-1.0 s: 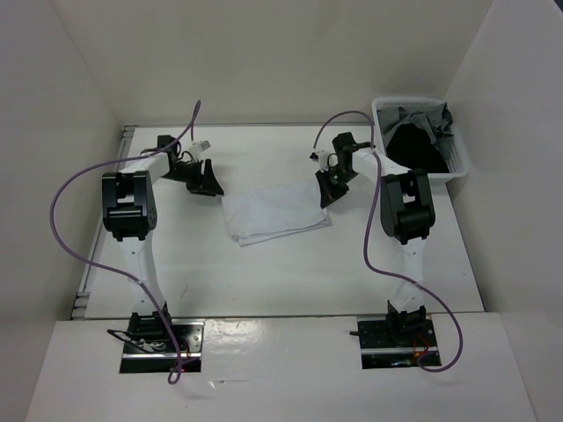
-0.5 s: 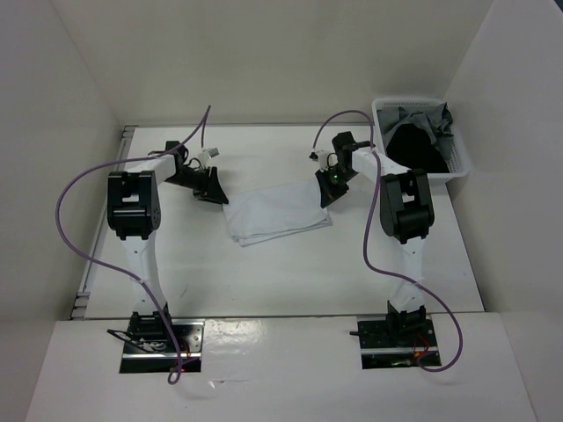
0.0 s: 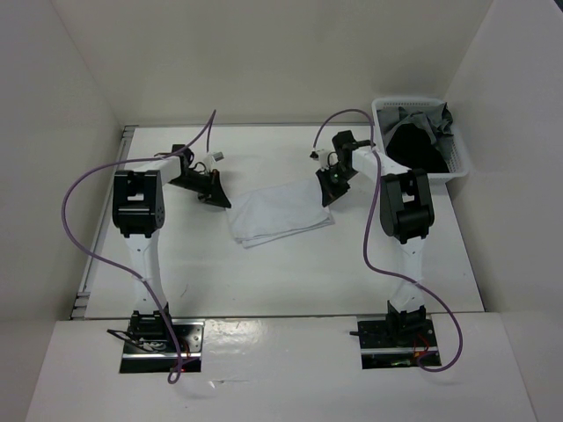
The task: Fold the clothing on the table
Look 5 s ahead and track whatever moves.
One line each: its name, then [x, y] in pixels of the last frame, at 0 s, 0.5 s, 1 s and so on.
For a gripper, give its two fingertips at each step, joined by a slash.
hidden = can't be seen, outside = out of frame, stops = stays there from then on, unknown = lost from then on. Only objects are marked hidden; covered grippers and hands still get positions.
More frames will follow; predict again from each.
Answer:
white folded garment: [280, 212] [283, 210] [275, 212] [266, 214] [266, 217] stops
robot's left gripper: [231, 207]/[231, 207] [232, 207]/[232, 207] [233, 207]/[233, 207] [233, 207]/[233, 207] [234, 207]/[234, 207] [234, 207]/[234, 207] [235, 207]/[235, 207] [235, 207]/[235, 207] [235, 207]/[235, 207] [217, 209]/[224, 208] [208, 180]/[222, 179]
robot's right gripper: [324, 205]/[324, 205] [328, 199]/[328, 199] [308, 194]/[308, 194] [285, 196]/[285, 196] [274, 204]/[274, 204] [263, 205]/[263, 205] [253, 211]/[253, 211] [248, 214]/[248, 214] [243, 222]/[249, 211] [249, 227]/[260, 206] [297, 215]/[313, 194]

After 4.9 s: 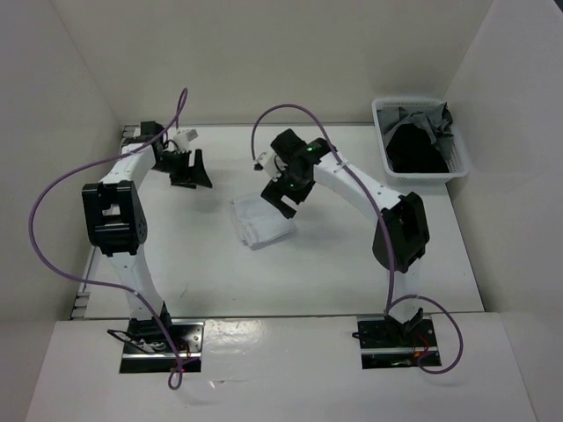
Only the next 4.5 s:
robot's left gripper: [198, 187]/[212, 186] [242, 185]/[251, 186] [245, 205]/[251, 204] [243, 212]/[251, 208] [230, 192]/[242, 193] [155, 184]/[181, 184] [109, 212]/[140, 205] [100, 215]/[132, 207] [93, 218]/[125, 208] [92, 218]/[124, 208]
robot's right gripper: [287, 216]/[302, 194] [342, 215]/[365, 200] [345, 212]/[368, 198] [346, 215]/[369, 200] [356, 210]/[382, 197] [406, 201]/[438, 202] [414, 200]/[446, 204] [418, 197]/[452, 200] stops

